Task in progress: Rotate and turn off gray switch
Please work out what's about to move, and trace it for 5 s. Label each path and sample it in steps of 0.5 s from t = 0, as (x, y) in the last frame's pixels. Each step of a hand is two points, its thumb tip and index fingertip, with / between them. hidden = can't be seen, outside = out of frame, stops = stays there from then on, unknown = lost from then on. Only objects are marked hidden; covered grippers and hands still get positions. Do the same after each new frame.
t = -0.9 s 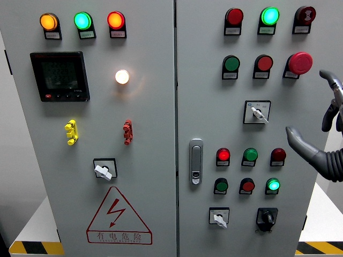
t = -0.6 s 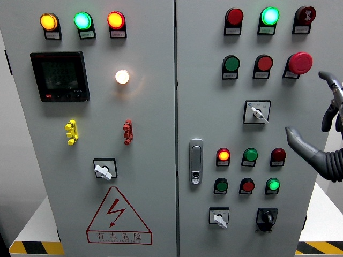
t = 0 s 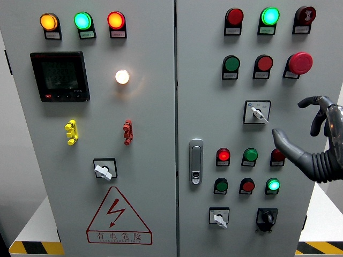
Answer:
five-fingered robot hand: (274, 131)/(300, 105) (261, 135)/(287, 118) (251, 135)/(277, 118) (247, 132)/(272, 120) (244, 129)/(269, 120) (241, 127)/(266, 119) (244, 122)/(266, 118) (247, 119)/(266, 119) (246, 118)/(264, 119) (247, 116)/(264, 118) (249, 114)/(263, 119)

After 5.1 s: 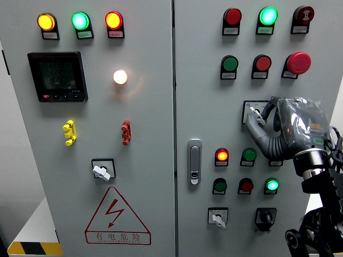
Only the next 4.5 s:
five-fingered robot hand: (249, 114)/(263, 119) (251, 113)/(263, 119) (252, 112)/(264, 118) (254, 111)/(264, 123) (259, 108)/(268, 122) (271, 109)/(276, 117) (275, 120)/(274, 116) (280, 134)/(286, 106) (280, 140)/(293, 98) (279, 144)/(295, 97)

